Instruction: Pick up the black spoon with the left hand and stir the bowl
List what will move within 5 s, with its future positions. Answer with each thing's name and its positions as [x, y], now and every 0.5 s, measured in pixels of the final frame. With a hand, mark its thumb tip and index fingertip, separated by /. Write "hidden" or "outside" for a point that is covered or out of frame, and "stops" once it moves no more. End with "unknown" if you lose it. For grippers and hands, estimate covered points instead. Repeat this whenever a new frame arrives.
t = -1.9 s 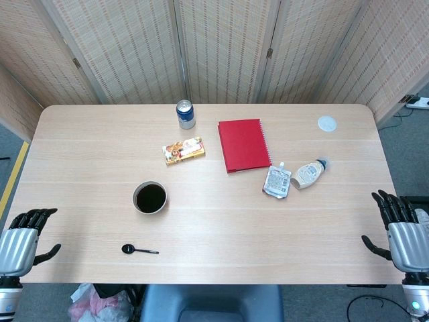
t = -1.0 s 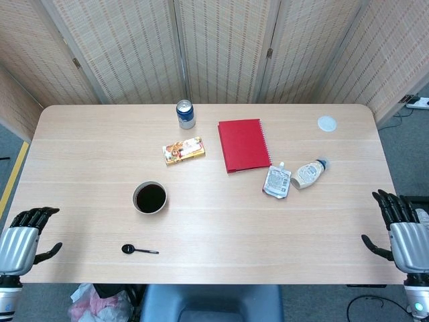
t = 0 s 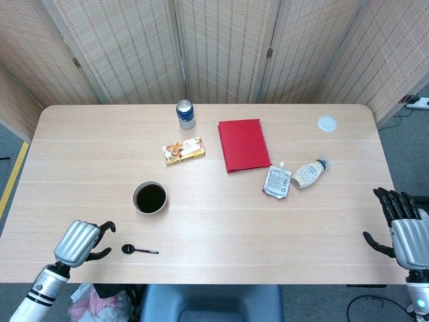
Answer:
left robot hand: [111, 249]/[114, 231] [129, 256]/[135, 239] [137, 256]/[141, 242] [144, 256]/[147, 247] [147, 254]/[150, 247] [148, 252]/[150, 246] stops
right robot hand: [365, 233]/[374, 190] [366, 233]/[375, 190] [367, 234]/[377, 191] [368, 235]/[379, 192] [370, 235]/[381, 193] [371, 236]/[383, 194] [373, 237]/[384, 195] stops

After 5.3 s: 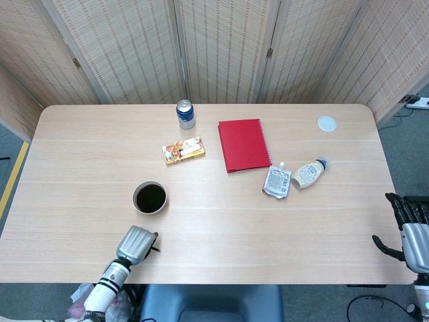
black spoon: [141, 243] [133, 225] [137, 208] [149, 201] [155, 196] [148, 199] [155, 201] [150, 198] [150, 200] [152, 198] [148, 198]
left robot hand: [149, 249]/[151, 245] [142, 227]/[143, 223] [147, 207]/[148, 203] [158, 199]/[159, 195] [164, 194]/[165, 190] [157, 196]/[159, 192] [164, 200]/[165, 196] [159, 196]/[160, 192] [159, 198]/[160, 194] [161, 197]/[162, 193] [157, 195]/[158, 191]
right robot hand: [373, 236]/[386, 194] [374, 235]/[386, 192] [377, 233]/[390, 189] [380, 231]/[395, 187] [383, 232]/[399, 188] [382, 233]/[398, 189] [385, 235]/[402, 191] [386, 235]/[404, 192] stops

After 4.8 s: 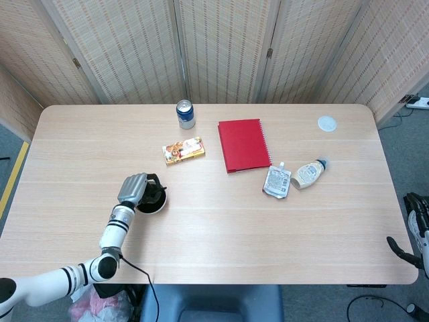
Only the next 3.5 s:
black spoon: [150, 194] [147, 202] [157, 197] [148, 198] [155, 204] [149, 193] [153, 201] [153, 201]
left robot hand: [159, 191]/[160, 187] [157, 198]/[158, 194] [165, 195]/[166, 191] [156, 194]/[158, 190] [164, 203]/[165, 199] [157, 191]/[158, 187] [153, 201]/[149, 163] [101, 200]/[91, 164]
right robot hand: [388, 237]/[407, 195] [387, 237]/[405, 194] [391, 239]/[411, 196] [389, 238]/[409, 195] [388, 238]/[408, 195] [389, 237]/[409, 195] [383, 233]/[402, 190] [373, 232]/[385, 188]

